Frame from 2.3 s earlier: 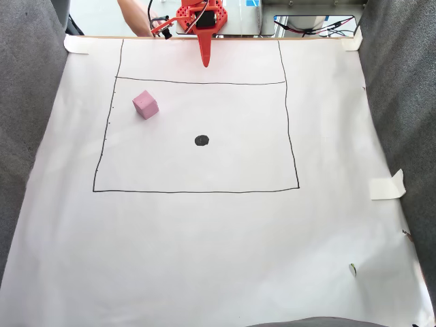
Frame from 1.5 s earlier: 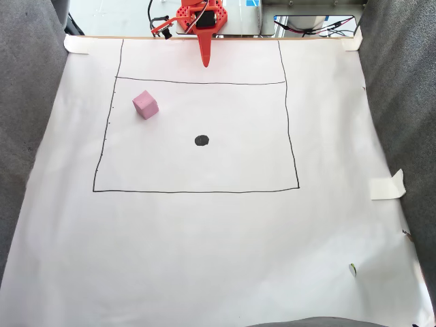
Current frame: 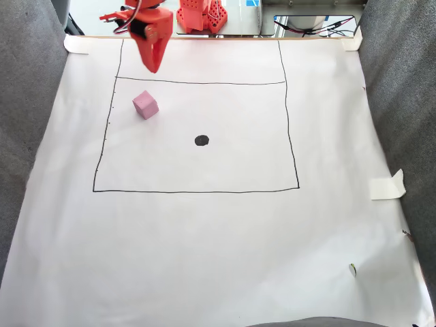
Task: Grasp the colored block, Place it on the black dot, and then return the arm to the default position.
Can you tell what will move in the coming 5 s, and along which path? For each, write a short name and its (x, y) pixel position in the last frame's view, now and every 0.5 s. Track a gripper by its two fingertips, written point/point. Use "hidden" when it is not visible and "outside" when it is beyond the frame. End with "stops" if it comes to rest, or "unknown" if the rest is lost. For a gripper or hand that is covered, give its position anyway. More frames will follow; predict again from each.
pink cube: (146, 105) (146, 105) (146, 105) (146, 105) (146, 105) (146, 105) (146, 105) (146, 105) (149, 102) (153, 99) (158, 98)
gripper: (156, 73)/(156, 73) (140, 78)/(139, 78) (137, 83)/(137, 83) (143, 86)/(143, 86) (148, 92)/(139, 98) (150, 87)/(128, 103) (154, 87)/(131, 106) (156, 91)/(136, 108) (155, 94)/(145, 102) (154, 92)/(148, 96) (159, 90)/(154, 95)

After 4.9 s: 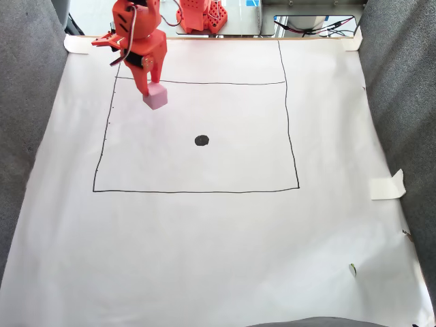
pink cube: (155, 96) (171, 106) (186, 115) (201, 125) (201, 128) (200, 131) (198, 134) (200, 135) (202, 135) stops
gripper: (155, 89)/(150, 93) (182, 99)/(180, 104) (206, 112)/(205, 116) (196, 121)/(195, 126) (197, 124)/(196, 129) (196, 126)/(195, 131) (195, 129)/(193, 134) (199, 129)/(198, 135) (201, 128)/(199, 134) (201, 126)/(199, 139) (194, 112)/(187, 132)

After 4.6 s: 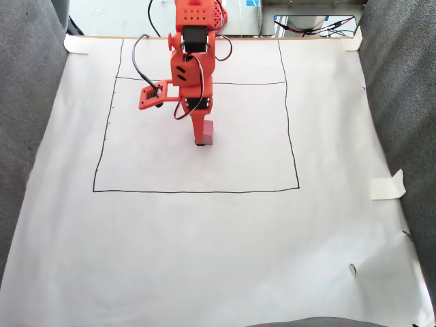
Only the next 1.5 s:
gripper: (201, 125)/(199, 139) (197, 106)/(191, 123) (195, 77)/(195, 77) (195, 76)/(195, 76)

